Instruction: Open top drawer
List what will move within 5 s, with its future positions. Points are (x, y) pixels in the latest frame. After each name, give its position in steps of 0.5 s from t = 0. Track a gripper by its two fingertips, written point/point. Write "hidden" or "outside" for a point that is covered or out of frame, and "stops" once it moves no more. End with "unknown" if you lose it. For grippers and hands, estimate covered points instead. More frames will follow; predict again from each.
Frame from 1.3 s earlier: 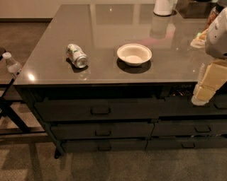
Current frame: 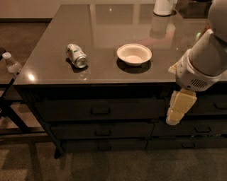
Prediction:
white gripper with yellow fingers: (172, 123)/(170, 70) (163, 136)/(163, 84) (150, 154)/(152, 105) (142, 159)/(146, 113) (139, 157)/(145, 112) (133, 145)/(142, 103) (129, 139)/(140, 99) (126, 134)/(138, 96) (121, 126)/(134, 91) (120, 125)/(133, 92) (119, 127)/(131, 94)

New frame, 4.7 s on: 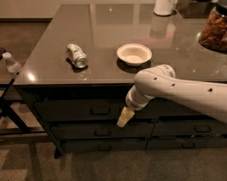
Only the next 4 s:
dark gray drawer: (100, 108) (100, 108) (100, 109) (100, 111) (100, 114) (100, 116) (99, 125) (99, 128) (99, 129)
white gripper with yellow fingers: (120, 125)/(133, 92) (119, 127)/(131, 95) (119, 131)/(131, 98) (121, 137)/(132, 102) (125, 143)/(135, 107) (128, 149)/(139, 113) (137, 164)/(148, 127) (138, 167)/(149, 130) (143, 178)/(154, 138)

